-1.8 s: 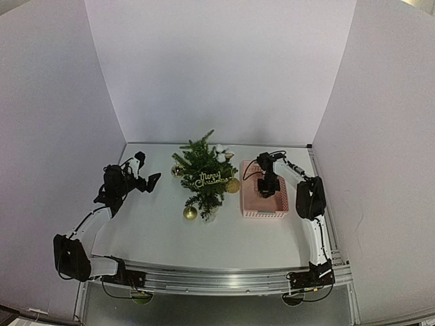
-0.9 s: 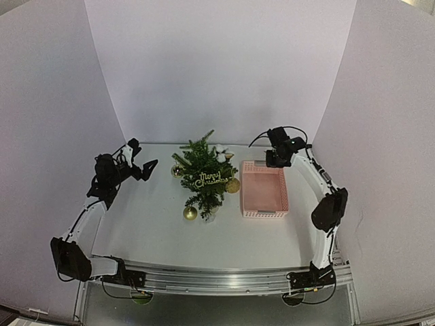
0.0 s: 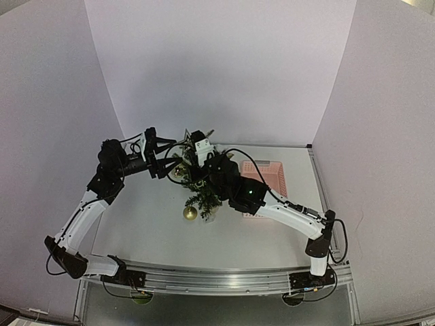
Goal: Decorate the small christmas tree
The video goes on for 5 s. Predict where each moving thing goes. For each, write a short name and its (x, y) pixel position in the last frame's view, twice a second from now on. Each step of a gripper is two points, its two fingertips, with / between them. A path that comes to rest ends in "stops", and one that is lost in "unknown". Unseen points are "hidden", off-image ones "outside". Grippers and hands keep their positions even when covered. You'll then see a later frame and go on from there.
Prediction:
gold star tree topper: (188, 143) (183, 139) (181, 141) (181, 141) (181, 143) (181, 148) (181, 150) (182, 151) (184, 153) (194, 152) (208, 143)
left gripper: (177, 141)/(183, 160) (177, 142)/(181, 151) (178, 143)/(179, 145) (178, 144)/(178, 146) (177, 146)/(177, 148) (177, 151)/(177, 153) (177, 153)/(177, 155) (178, 154)/(178, 156) (178, 151)/(178, 158) (175, 143)/(178, 167) (172, 150)/(180, 169)
right gripper: (186, 151)/(188, 149) (182, 147)/(184, 145) (179, 147)/(182, 145) (176, 154)/(187, 148) (172, 168)/(191, 155) (182, 159)/(190, 145) (183, 156)/(187, 145) (181, 154)/(183, 149) (182, 154)/(182, 152) (195, 152)/(195, 150) (209, 145)/(210, 143)

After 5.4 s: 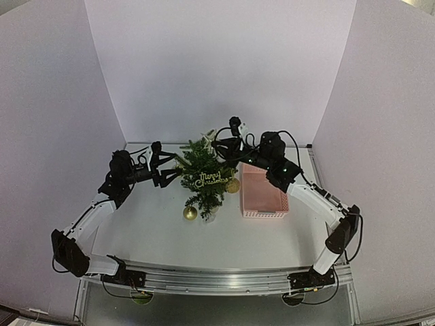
gold star tree topper: (210, 142) (209, 149) (207, 151) (207, 150) (207, 151) (206, 155) (207, 156) stops
right gripper: (211, 144)/(212, 142) (210, 150)/(210, 148) (207, 151)/(208, 149) (207, 151)/(208, 149) (207, 152)/(208, 150) (207, 156)/(208, 154) (207, 159)/(209, 155) (208, 161)/(212, 154) (209, 160)/(214, 151) (209, 160)/(215, 148) (219, 149)/(229, 139)

